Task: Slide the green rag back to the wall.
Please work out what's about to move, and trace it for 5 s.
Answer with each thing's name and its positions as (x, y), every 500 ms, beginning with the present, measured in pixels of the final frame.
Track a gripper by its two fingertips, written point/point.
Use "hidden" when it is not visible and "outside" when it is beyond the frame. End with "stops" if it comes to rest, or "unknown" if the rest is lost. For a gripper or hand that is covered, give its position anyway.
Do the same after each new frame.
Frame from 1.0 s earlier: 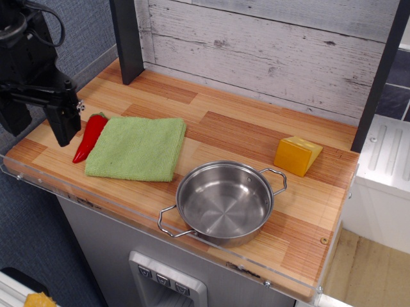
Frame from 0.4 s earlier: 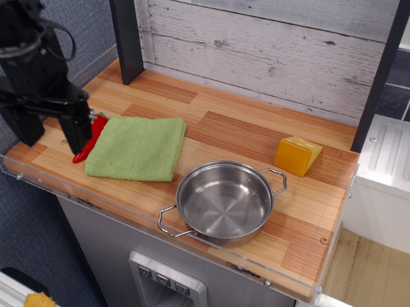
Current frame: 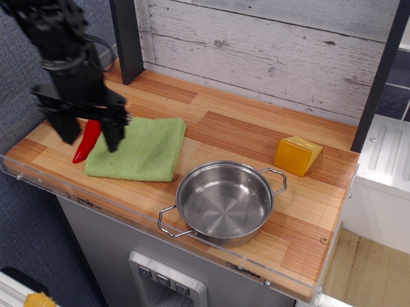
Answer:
green rag: (137, 148) (142, 145) (146, 142) (151, 138) (177, 134) (207, 129) (219, 123) stops
black robot gripper: (70, 142)/(113, 150) (91, 142)/(123, 149) (112, 142)/(132, 147) (132, 142)/(142, 145) (162, 139)/(169, 142) (191, 134)/(198, 137) (204, 128)/(211, 130) (204, 125)/(211, 128) (198, 107)/(213, 111) (174, 93)/(203, 102) (160, 84)/(198, 97)

